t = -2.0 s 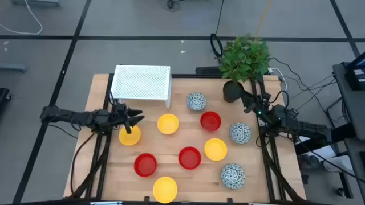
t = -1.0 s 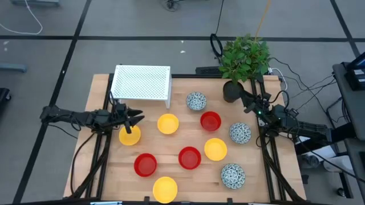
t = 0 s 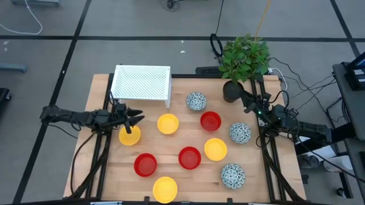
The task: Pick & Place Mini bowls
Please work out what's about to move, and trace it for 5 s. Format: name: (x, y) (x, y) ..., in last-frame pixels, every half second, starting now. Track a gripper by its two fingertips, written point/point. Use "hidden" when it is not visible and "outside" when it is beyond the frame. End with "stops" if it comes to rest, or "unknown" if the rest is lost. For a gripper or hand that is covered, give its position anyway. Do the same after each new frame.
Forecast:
robot's left gripper: (143, 112)/(145, 117) (143, 112)/(145, 117) (143, 112)/(145, 117) (143, 112)/(145, 117) (143, 112)/(145, 117) (143, 111)/(144, 115) (141, 105)/(141, 111) (143, 109)/(142, 114) (145, 133)/(146, 137) (136, 136)/(141, 140) (137, 138)/(142, 141)

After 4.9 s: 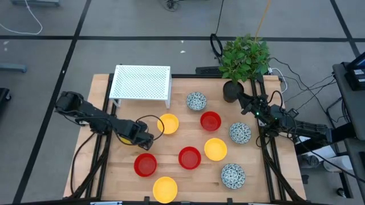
yellow bowl: (129, 134) (129, 134) (140, 116) (150, 98) (154, 82) (133, 76) (121, 70) (121, 70) (122, 72) stops
robot's left gripper: (136, 139)/(142, 142) (141, 142)/(142, 142) (160, 139)/(160, 139) (173, 115)/(173, 115) (162, 87)/(162, 88) (138, 84)/(138, 84) (128, 77)/(129, 78) (130, 80)/(130, 81) (129, 80)/(131, 82) (127, 81)/(130, 86) (126, 80)/(129, 84)

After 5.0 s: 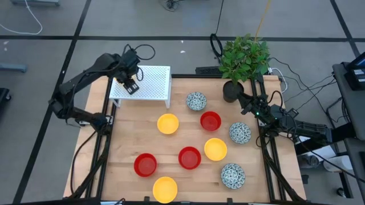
yellow bowl: (168, 124) (168, 124) (168, 124) (168, 124) (168, 124) hidden hidden (144, 64) (118, 64) (119, 70) (121, 72)
robot's left gripper: (126, 80)/(129, 84) (134, 74)/(140, 81) (165, 99)/(166, 107) (174, 128)/(173, 136) (169, 129)/(169, 137) (169, 130)/(169, 130) (178, 121)/(178, 121) (149, 73)/(149, 73) (125, 70)/(125, 71) (128, 76)/(128, 77) (126, 75)/(130, 78)

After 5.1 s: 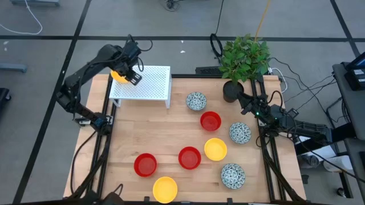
blue and white patterned bowl: (196, 101) (196, 101) (196, 101) (196, 101) (196, 101) (196, 101) (192, 100) (171, 91) (138, 86) stops
robot's left gripper: (126, 74)/(130, 77) (147, 79)/(150, 82) (184, 93)/(185, 97) (195, 111)/(195, 118) (195, 105)/(196, 112) (195, 109)/(195, 109) (199, 108)/(199, 108) (175, 100)/(175, 100) (147, 94)/(148, 95) (144, 95)/(144, 96) (141, 92)/(143, 95)

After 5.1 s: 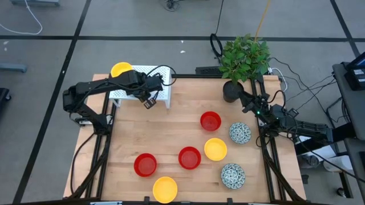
red bowl: (145, 165) (145, 165) (145, 165) (145, 165) (145, 165) (155, 160) (167, 132) (167, 90) (157, 74) (156, 73) (155, 72)
robot's left gripper: (140, 91)/(143, 95) (149, 90)/(153, 94) (148, 131)/(149, 135) (137, 148)/(141, 156) (139, 152)/(144, 157) (149, 155)/(149, 155) (166, 128)/(166, 128) (161, 77)/(161, 77) (151, 71)/(151, 71) (147, 67)/(149, 68) (150, 56)/(155, 60)
robot's right gripper: (239, 92)/(241, 91) (239, 92)/(241, 91) (239, 93)/(241, 91) (237, 95)/(239, 93) (236, 96)/(238, 94) (236, 96)/(238, 94) (236, 97)/(237, 95) (235, 98)/(236, 96) (235, 97)/(236, 95) stops

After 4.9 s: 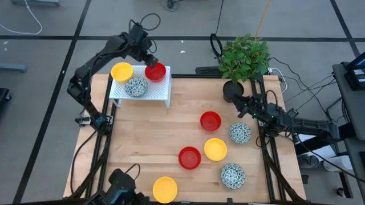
red bowl: (210, 121) (210, 121) (210, 121) (210, 121) (210, 121) (210, 121) (213, 121) (204, 120) (188, 118) (184, 117) (185, 118)
robot's left gripper: (148, 58)/(153, 61) (163, 65)/(168, 70) (176, 85)/(178, 93) (177, 93)/(180, 100) (178, 104)/(181, 111) (179, 108)/(181, 115) (179, 107)/(181, 115) (176, 107)/(178, 114) (173, 104)/(175, 112) (168, 103)/(171, 111) (163, 105)/(166, 112)
robot's right gripper: (233, 96)/(235, 94) (222, 106)/(225, 102) (220, 117)/(221, 112) (218, 134)/(217, 128) (221, 133)/(220, 127) (216, 131)/(214, 125) (216, 131)/(216, 129) (203, 130)/(203, 130) (184, 128)/(184, 128) (183, 129)/(183, 124) (195, 120)/(196, 113)

